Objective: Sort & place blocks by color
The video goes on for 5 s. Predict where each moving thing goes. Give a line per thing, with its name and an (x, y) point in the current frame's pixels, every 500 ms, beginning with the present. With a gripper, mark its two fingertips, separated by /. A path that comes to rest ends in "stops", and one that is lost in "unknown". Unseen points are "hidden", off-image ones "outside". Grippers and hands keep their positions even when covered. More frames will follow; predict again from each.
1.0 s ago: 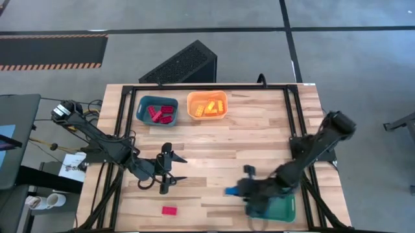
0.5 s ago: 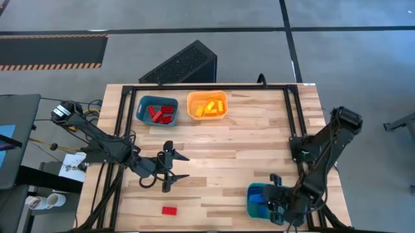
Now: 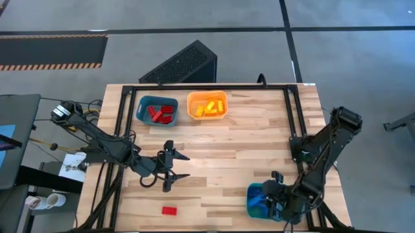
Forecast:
red block: (169, 210) (169, 210) (169, 210) (169, 210) (169, 210) (172, 196) (169, 150) (165, 113) (167, 114) stops
robot's left gripper: (190, 160)/(190, 174) (190, 164)/(189, 178) (182, 178)/(180, 191) (170, 198)/(167, 211) (173, 206)/(171, 219) (173, 203)/(172, 208) (176, 138)/(177, 142) (162, 107)/(166, 110) (170, 107)/(174, 115) (170, 121)/(170, 121) (156, 120)/(156, 120)
robot's right gripper: (259, 202)/(260, 191) (237, 197)/(237, 185) (224, 193)/(222, 181) (221, 186)/(219, 175) (220, 185)/(219, 173) (222, 184)/(221, 173) (217, 181)/(216, 169) (217, 180)/(216, 168) (216, 181)/(214, 169) (230, 151)/(230, 148) (259, 129)/(259, 129)

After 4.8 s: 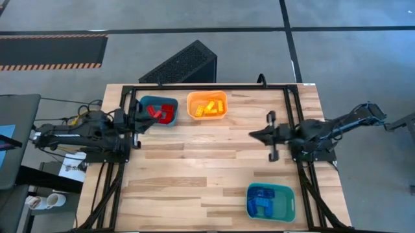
robot's left gripper: (158, 119)/(158, 119) (149, 117)/(149, 117) (154, 125)/(154, 125) (159, 131)/(159, 131) (160, 133)/(160, 133) (161, 136)/(161, 136) (163, 128)/(163, 128) stops
robot's right gripper: (248, 135)/(248, 135) (276, 120)/(276, 120) (272, 127)/(272, 127) (264, 136)/(264, 136) (260, 138)/(260, 138) stops

